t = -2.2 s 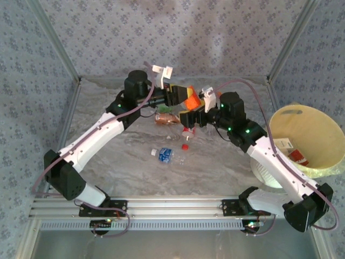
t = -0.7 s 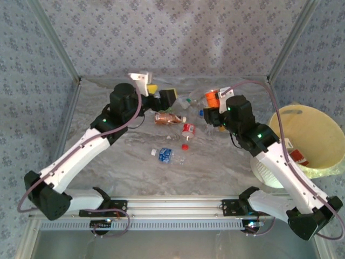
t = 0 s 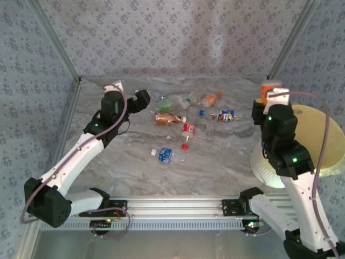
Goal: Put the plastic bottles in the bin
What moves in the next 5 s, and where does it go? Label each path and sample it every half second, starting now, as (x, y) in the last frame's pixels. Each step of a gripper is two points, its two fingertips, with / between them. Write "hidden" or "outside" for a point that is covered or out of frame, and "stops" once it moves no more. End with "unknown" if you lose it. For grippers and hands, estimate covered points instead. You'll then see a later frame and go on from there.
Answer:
orange-label bottle: (271, 99) (303, 112) hidden hidden hidden (288, 152) hidden hidden (288, 152) (288, 152) hidden
Pepsi bottle with blue cap: (220, 115) (220, 115) (220, 115) (220, 115) (220, 115) (220, 115) (220, 115) (220, 115) (220, 115) (219, 121) (222, 107)
robot's left gripper: (128, 99)/(145, 93) (127, 101)/(143, 93) (125, 102)/(140, 94) (122, 107)/(136, 97) (119, 109)/(134, 98) (116, 114)/(131, 103) (111, 119)/(126, 108) (107, 121)/(122, 110) (104, 122)/(120, 111) (105, 123)/(121, 112) (106, 124)/(121, 113)
robot's right gripper: (261, 101)/(278, 102) (295, 112)/(311, 121) (289, 121)/(312, 137) (287, 117)/(310, 133) (255, 99)/(278, 107) (193, 95)/(215, 91) (195, 97)/(215, 97) (212, 105)/(229, 102) (211, 119)/(223, 109) (209, 123)/(214, 114) (209, 111)/(216, 104)

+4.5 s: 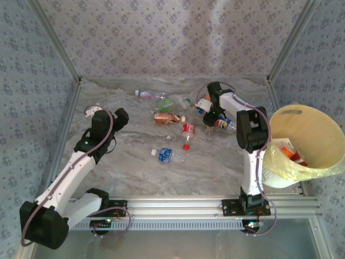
Pepsi bottle with blue cap: (219, 121) (222, 107) (241, 105) (271, 110) (301, 114) hidden (292, 132) stops
robot's left gripper: (105, 123)/(121, 112) (105, 124)/(121, 113) (119, 124)/(134, 114) (124, 123)/(138, 113) (127, 122)/(141, 113) (128, 122)/(142, 113) (129, 123)/(143, 113) (125, 124)/(139, 114) (121, 125)/(136, 116) stops
robot's right gripper: (209, 123)/(214, 114) (209, 112)/(216, 104) (223, 81)/(236, 76) (279, 79)/(296, 81) (295, 101)/(311, 107) (286, 100)/(312, 112) (245, 90)/(268, 93) (195, 98)/(213, 100) (184, 108)/(199, 111) (185, 114)/(197, 117) (189, 114)/(198, 116)

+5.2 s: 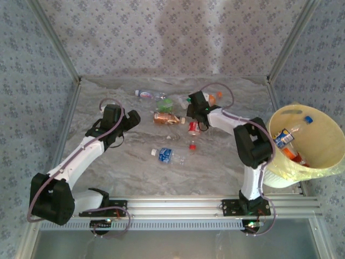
red-label bottle with red cap: (194, 130) (207, 108) (262, 100) (314, 104) (320, 134) (314, 154) (313, 160) stops
robot's left gripper: (119, 126)/(135, 116) (121, 126)/(136, 117) (125, 127)/(139, 118) (126, 128)/(141, 118) (131, 123)/(145, 113) (133, 123)/(148, 114) (133, 123)/(147, 114) (133, 130)/(147, 119) (126, 129)/(141, 118) (117, 129)/(131, 118) (116, 131)/(131, 119)
robot's right gripper: (192, 110)/(200, 112) (200, 83)/(210, 82) (256, 64)/(270, 65) (320, 73)/(335, 81) (334, 111)/outside (328, 122)/outside (329, 119)/outside (265, 92)/(294, 96) (198, 112)/(218, 99) (159, 151)/(169, 136) (161, 160)/(169, 146)

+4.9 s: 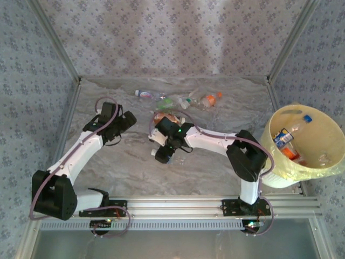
blue-label water bottle: (169, 156) (170, 155) (176, 148) (192, 130) (224, 104) (282, 103) (328, 121) (329, 124) (319, 128) (313, 131) (313, 131)
robot's left gripper: (116, 131)/(131, 119) (116, 131)/(131, 119) (117, 132)/(132, 121) (120, 132)/(134, 121) (123, 132)/(136, 119) (124, 131)/(137, 119) (126, 130)/(139, 118) (129, 128)/(142, 115) (129, 129)/(142, 117) (129, 126)/(143, 114) (133, 111)/(145, 98)
robot's right gripper: (160, 158)/(168, 143) (165, 162)/(171, 150) (170, 152)/(176, 142) (181, 129)/(190, 122) (213, 99)/(227, 94) (272, 87)/(291, 91) (324, 109)/(342, 119) (328, 115)/(344, 125) (327, 110)/outside (286, 93)/(313, 103) (219, 100)/(239, 95)

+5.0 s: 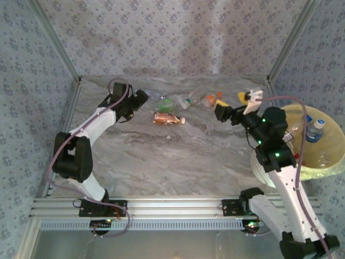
clear bottle with lilac label: (151, 95) (151, 95) (151, 95) (151, 95) (150, 96) (150, 94) (151, 91) (163, 97) (174, 102) (176, 102) (191, 100)
robot's left gripper: (133, 111)/(145, 98) (135, 99)/(142, 83) (138, 96)/(143, 81) (145, 100)/(150, 86) (146, 99)/(149, 91) (133, 96)/(136, 88) (141, 85)/(145, 80) (160, 93)/(166, 91) (171, 99)/(177, 99) (169, 99)/(181, 99) (160, 96)/(173, 97)
robot's right gripper: (218, 101)/(238, 95) (202, 111)/(223, 102) (210, 112)/(232, 103) (209, 114)/(230, 105) (208, 115)/(229, 105) (207, 114)/(229, 108) (196, 114)/(216, 111) (172, 116)/(185, 111) (168, 117)/(177, 113) (170, 116)/(177, 114) (185, 114)/(192, 113)

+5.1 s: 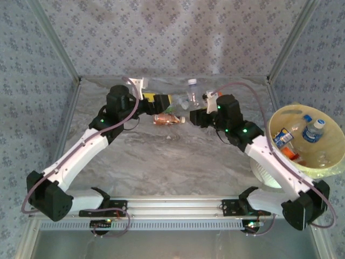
clear bottle with lilac label: (195, 99) (246, 93) (305, 105) (285, 128) (282, 131) hidden (282, 131) stops
brown coffee bottle: (168, 119) (168, 119) (168, 119) (168, 119) (168, 119) (168, 119) (168, 119) (168, 120) (168, 121) (167, 121) (168, 112)
robot's left gripper: (156, 96)/(170, 97) (147, 98)/(163, 98) (149, 100)/(165, 99) (149, 100)/(165, 99) (149, 101)/(166, 100) (149, 106)/(165, 102) (152, 126)/(162, 111) (156, 126)/(163, 112) (157, 123)/(161, 114) (155, 120)/(161, 113) (156, 104)/(164, 101)
robot's right gripper: (190, 113)/(198, 111) (236, 104)/(247, 103) (291, 116)/(305, 120) (284, 117)/(307, 127) (280, 111)/(306, 123) (248, 103)/(270, 105) (217, 110)/(238, 102) (215, 114)/(237, 105) (216, 117)/(239, 107) (210, 116)/(231, 109) (189, 115)/(206, 108)

